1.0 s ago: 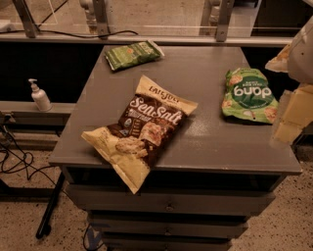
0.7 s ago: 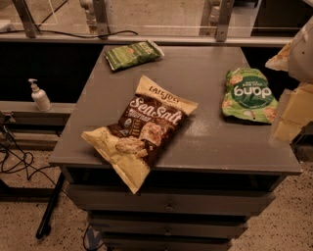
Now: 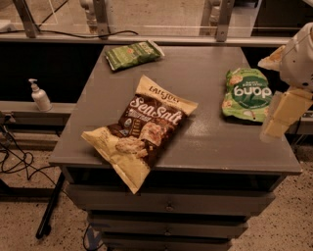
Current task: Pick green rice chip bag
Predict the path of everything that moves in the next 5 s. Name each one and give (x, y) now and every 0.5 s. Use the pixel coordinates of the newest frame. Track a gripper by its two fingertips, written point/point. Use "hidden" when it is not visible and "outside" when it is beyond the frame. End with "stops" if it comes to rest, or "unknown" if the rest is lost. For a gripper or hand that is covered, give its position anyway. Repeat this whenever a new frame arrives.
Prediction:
green Dang rice chip bag: (250, 97) (250, 97) (250, 97) (250, 97) (250, 97) (250, 96) (247, 95) (245, 94) (236, 91) (234, 85) (231, 80)
robot gripper: (259, 64)/(267, 139) (262, 61)/(271, 132) (270, 56)/(275, 123) (263, 70)/(264, 118) (255, 83)/(252, 114) (248, 93)/(244, 110) (245, 95)/(242, 106) (242, 96)/(240, 102) (235, 88)/(234, 92) (231, 77)/(230, 81) (226, 67)/(226, 70)

